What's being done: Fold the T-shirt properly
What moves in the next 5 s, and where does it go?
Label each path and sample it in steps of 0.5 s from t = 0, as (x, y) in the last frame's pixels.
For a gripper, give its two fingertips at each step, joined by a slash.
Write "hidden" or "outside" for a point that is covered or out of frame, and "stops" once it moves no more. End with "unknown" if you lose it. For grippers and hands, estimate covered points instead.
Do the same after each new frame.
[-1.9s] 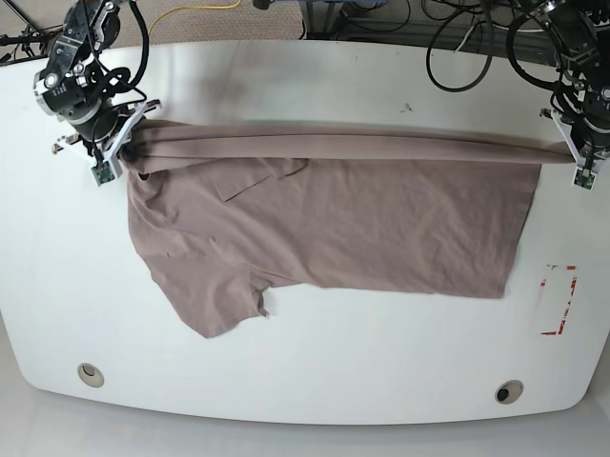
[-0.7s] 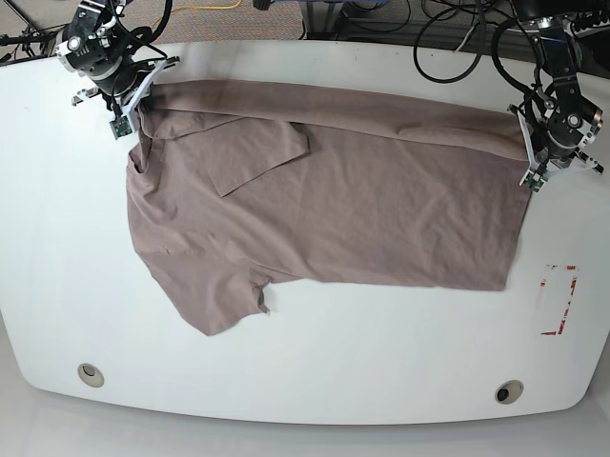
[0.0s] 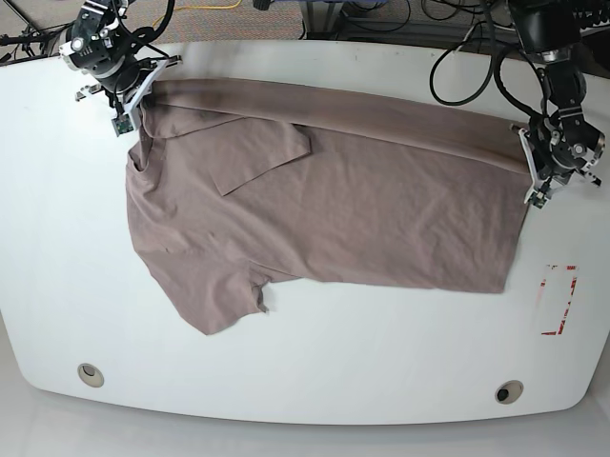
robot's left gripper: (542, 176)/(542, 176) (561, 203)/(534, 186) (577, 215)/(546, 201) (571, 163)/(540, 152) (564, 159)/(534, 149) (571, 166)/(540, 155) (558, 184)/(527, 172) (543, 179)/(516, 170) stops
robot's right gripper: (148, 108)/(147, 108) (161, 105)/(126, 114) (163, 120)/(123, 128) (151, 117)/(113, 119) (154, 103)/(127, 104) (159, 107)/(130, 109) (169, 97)/(141, 99) (151, 96)/(123, 99) (127, 98)/(100, 104) (109, 100)/(80, 110) (143, 96)/(115, 102)

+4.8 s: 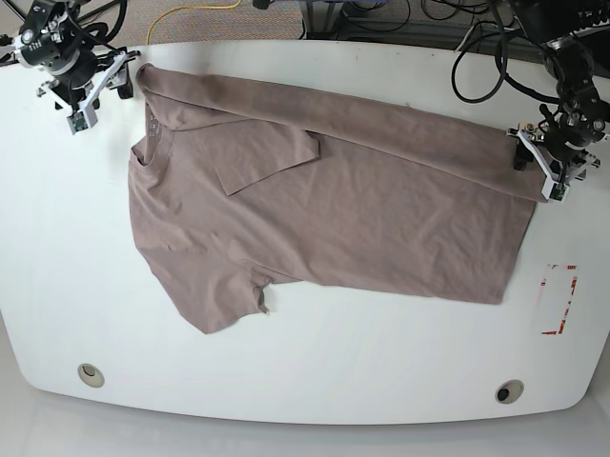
mauve T-shirt: (316, 195) (318, 196) (319, 196) (320, 182) (321, 168) (323, 155) (325, 148) stops
robot's left gripper: (546, 178)/(519, 169) (545, 177)/(519, 168) (538, 174)/(524, 169) (532, 158)/(530, 157) (540, 111)/(538, 111) (541, 99)/(530, 95) (565, 102)/(538, 91) (576, 153)/(547, 142) outside/(582, 180) outside/(601, 176) outside/(605, 168)
robot's right gripper: (128, 101)/(100, 109) (156, 94)/(128, 98) (160, 95)/(137, 97) (148, 91)/(145, 92) (131, 85)/(128, 86) (122, 87)/(120, 88) (123, 88)/(83, 96) (131, 154)/(91, 160) (140, 212)/(103, 215) (166, 226)/(132, 227) (188, 238)/(155, 238)

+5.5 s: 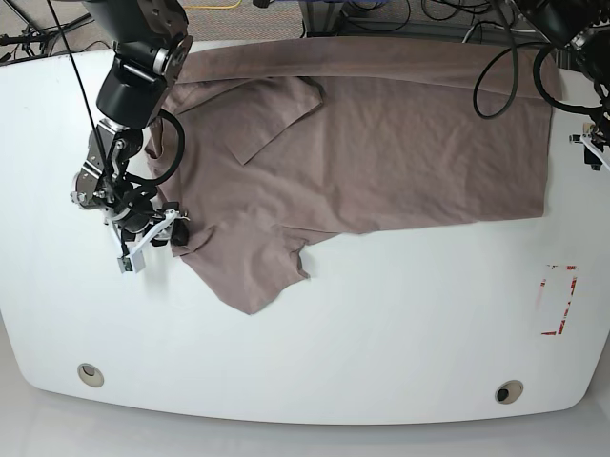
robot's left gripper: outside/(599, 174) (599, 191)/(574, 191) (560, 207)/(535, 205) (539, 218)/(514, 216) (546, 214)/(522, 213) (546, 219)/(521, 220) (555, 217)/(532, 218) (563, 215)/(539, 216) (540, 218)/(516, 218) (534, 217)/(527, 218) (520, 226)/(519, 226)
robot's right gripper: (184, 243)/(164, 242) (175, 238)/(174, 238) (172, 236)/(171, 236) (165, 234)/(164, 234) stops

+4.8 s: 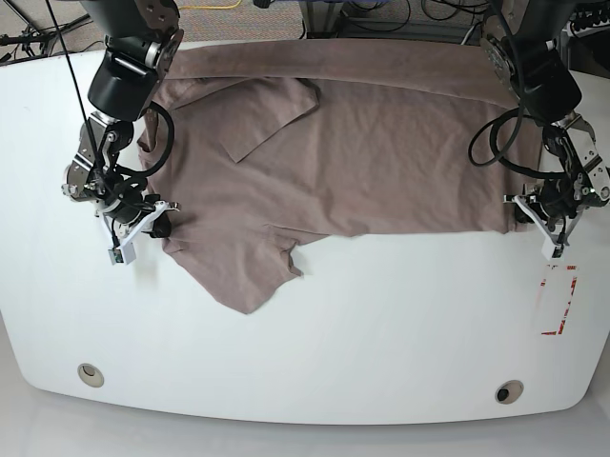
mauve T-shirt: (328, 150) (325, 159) (317, 166) (304, 171) (303, 168) (305, 168) (305, 168) (305, 168) (306, 169) (315, 169) (319, 152)
robot's left gripper: (526, 224)/(522, 224) (528, 234)/(528, 234) (537, 248)/(536, 247) (544, 251)/(543, 251) (539, 237)/(537, 237) (524, 270)/(497, 268) (488, 276)/(465, 277) (468, 272)/(455, 272) (463, 270)/(462, 270) (500, 264)/(499, 264) (522, 238)/(521, 238)
robot's right gripper: (164, 234)/(163, 234) (145, 234)/(143, 234) (128, 249)/(127, 249) (105, 242)/(103, 242) (110, 205)/(108, 206) (118, 207)/(117, 207) (118, 207)/(117, 207) (118, 208)/(117, 208) (117, 216)/(115, 216) (105, 220)/(104, 220) (115, 186)/(114, 187)

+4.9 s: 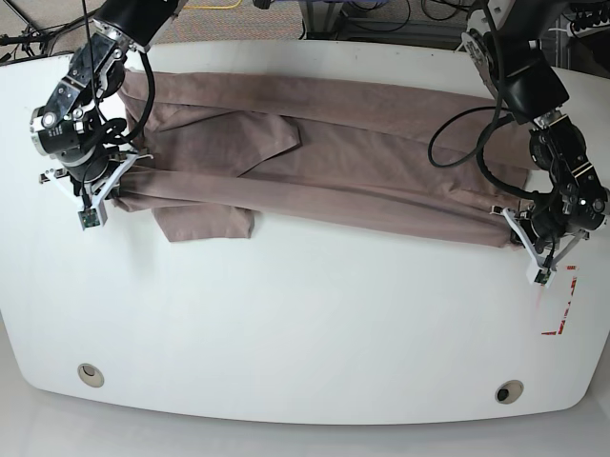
mauve T-shirt: (318, 155) (324, 137) (332, 125) (333, 120) (333, 120) (333, 120) (332, 126) (315, 150) (305, 164) stops
robot's left gripper: (517, 246)/(516, 246) (531, 204)/(530, 203) (545, 181)/(543, 180) (560, 175)/(533, 164) (573, 205)/(544, 193) (545, 171)/(530, 165) (535, 146)/(523, 141) (526, 168)/(515, 163) (507, 179)/(496, 175) stops
robot's right gripper: (112, 195)/(111, 195) (128, 156)/(126, 157) (135, 133)/(134, 134) (153, 123)/(116, 129) (142, 148)/(103, 149) (151, 142)/(137, 142) (172, 127)/(163, 127) (151, 163)/(143, 163) (115, 185)/(104, 185) (136, 223)/(104, 223) (175, 242)/(145, 244)

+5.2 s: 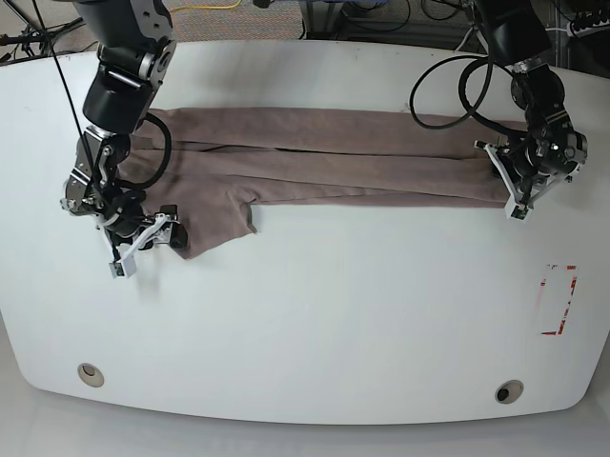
mauve T-shirt: (308, 164) (308, 163) (309, 163) (309, 162) (309, 159) (307, 157) (305, 156) (297, 157) (292, 159) stops
robot's left gripper: (504, 179)/(493, 175) (504, 179)/(493, 175) (504, 179)/(492, 175) (505, 178)/(493, 174) (505, 178)/(493, 174) (504, 178)/(493, 174) (503, 179)/(492, 174) (500, 186)/(483, 179) (493, 212)/(464, 202) (528, 186)/(502, 180) (518, 174)/(496, 172)
robot's right gripper: (181, 246)/(152, 246) (204, 246)/(175, 248) (191, 243)/(190, 243) (189, 240)/(188, 240) (219, 186)/(218, 186) (253, 150)/(237, 161) (204, 157)/(180, 172) (169, 155)/(161, 159) (186, 155)/(177, 159) stops

